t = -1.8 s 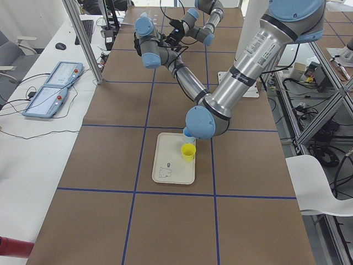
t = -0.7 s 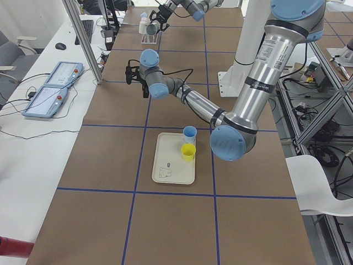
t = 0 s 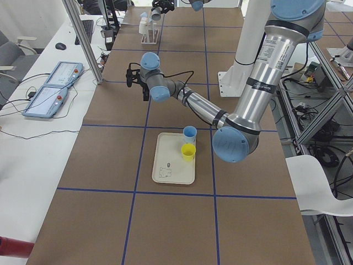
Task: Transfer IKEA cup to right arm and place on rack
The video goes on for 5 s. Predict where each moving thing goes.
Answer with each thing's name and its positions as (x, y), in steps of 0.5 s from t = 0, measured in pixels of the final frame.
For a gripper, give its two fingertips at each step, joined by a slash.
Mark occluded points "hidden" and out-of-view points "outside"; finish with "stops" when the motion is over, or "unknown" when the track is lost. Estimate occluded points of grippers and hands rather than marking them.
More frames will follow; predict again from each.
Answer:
grey cup: (156, 14) (157, 8) (156, 9) (155, 11) (154, 14) (153, 17) (154, 21) stops
robot's left gripper: (145, 99)/(145, 84) (145, 98)/(145, 84) (145, 98)/(145, 84) (145, 98)/(145, 84) (145, 98)/(145, 84) (145, 98)/(145, 84) (145, 98)/(145, 84) (145, 98)/(145, 84) (147, 99)/(147, 85) (149, 114)/(151, 100) (157, 140)/(161, 125)
robot's right gripper: (159, 14)/(153, 10) (159, 6)/(153, 5) (157, 5)/(151, 5) (156, 8)/(150, 10) (155, 10)/(150, 12) (155, 12)/(150, 14) (155, 14)/(150, 16) (156, 14)/(149, 17) (152, 15)/(145, 15) (154, 19)/(146, 14) (160, 27)/(152, 19)

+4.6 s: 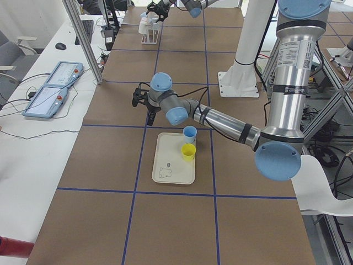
yellow cup: (188, 152) (188, 152) (188, 152) (188, 152) (189, 152) (190, 152) (186, 144) (174, 123) (163, 102) hidden hidden
robot's left gripper: (149, 121)/(152, 107) (161, 146)/(165, 131) (173, 158)/(177, 143) (182, 161)/(186, 147) (186, 164)/(189, 151) (187, 157)/(188, 155) (188, 152)/(188, 151) (176, 140)/(176, 140) (164, 108)/(164, 107) (159, 72)/(159, 72) (161, 58)/(161, 58)
robot's right gripper: (156, 21)/(147, 14) (163, 30)/(156, 23) (173, 36)/(166, 31) (177, 39)/(169, 33) (177, 39)/(170, 33) (177, 39)/(170, 34) (174, 40)/(167, 34) (171, 43)/(163, 37) (166, 47)/(157, 41) (165, 52)/(155, 46) (167, 57)/(157, 50)

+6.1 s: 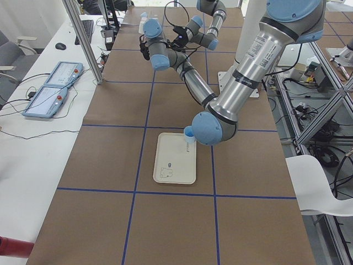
yellow cup: hidden hidden hidden hidden hidden hidden hidden (159, 22) (160, 19) (161, 14) (162, 9)
robot's left gripper: (167, 57)/(166, 56) (168, 57)/(167, 57) (168, 56)/(168, 56) (168, 56)/(167, 54) (167, 59)/(163, 47) (158, 73)/(155, 59) (153, 92)/(152, 78) (149, 100)/(149, 86) (145, 110)/(147, 95) stops
robot's right gripper: (172, 62)/(162, 55) (172, 61)/(162, 53) (171, 60)/(161, 53) (169, 60)/(161, 54) (168, 59)/(160, 54) (161, 53)/(154, 46) (160, 42)/(153, 35) (160, 28)/(154, 22) (162, 13)/(155, 12) (161, 3)/(156, 5) (162, 3)/(156, 6)

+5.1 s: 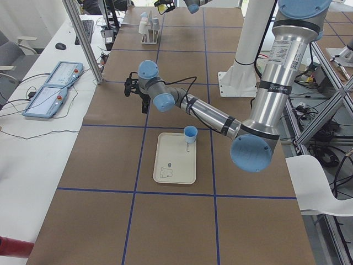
yellow cup: (162, 8) (159, 9) (157, 11) (157, 12) (157, 14) (157, 16) (159, 20) (160, 25) (164, 25) (166, 24) (169, 23)
robot's right gripper: (162, 3)/(156, 6) (159, 4)/(153, 7) (157, 5)/(151, 8) (157, 6)/(151, 9) (157, 8)/(151, 11) (158, 8)/(151, 13) (157, 9)/(149, 13) (156, 9)/(149, 13) (155, 9)/(147, 13) (157, 7)/(148, 9) (164, 5)/(155, 6)

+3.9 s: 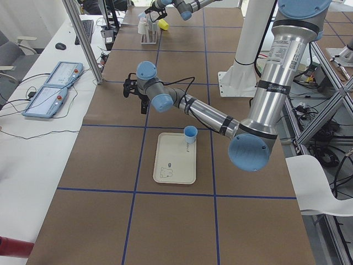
yellow cup: (163, 25) (166, 24) (169, 23) (171, 22) (172, 22) (172, 22) (172, 22) (172, 22) (171, 20) (169, 15) (166, 10)
robot's right gripper: (155, 9)/(147, 13) (156, 7)/(148, 10) (163, 5)/(154, 6) (173, 4)/(164, 4) (179, 9)/(170, 10) (176, 18)/(168, 20) (178, 19)/(170, 21) (179, 19)/(171, 23) (178, 20)/(170, 23) (175, 20)/(169, 22) (169, 12)/(164, 12)

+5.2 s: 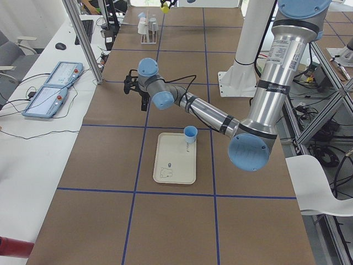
yellow cup: (164, 8) (163, 6) (162, 4) (160, 2) (154, 2) (152, 4) (152, 8) (152, 11) (154, 16) stops
robot's right gripper: (169, 9)/(163, 8) (170, 4)/(163, 1) (167, 3)/outside (162, 2)/outside (155, 1)/outside (153, 4)/(151, 0) (153, 8)/(151, 4) (153, 11)/(151, 6) stops

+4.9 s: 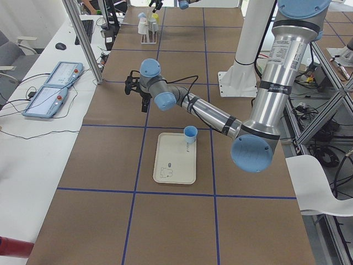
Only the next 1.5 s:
robot's left gripper: (144, 109)/(147, 95) (154, 128)/(157, 114) (169, 142)/(171, 127) (182, 141)/(184, 127)
robot's right gripper: (154, 12)/(150, 7) (158, 19)/(153, 14) (164, 32)/(158, 27) (167, 34)/(160, 28)

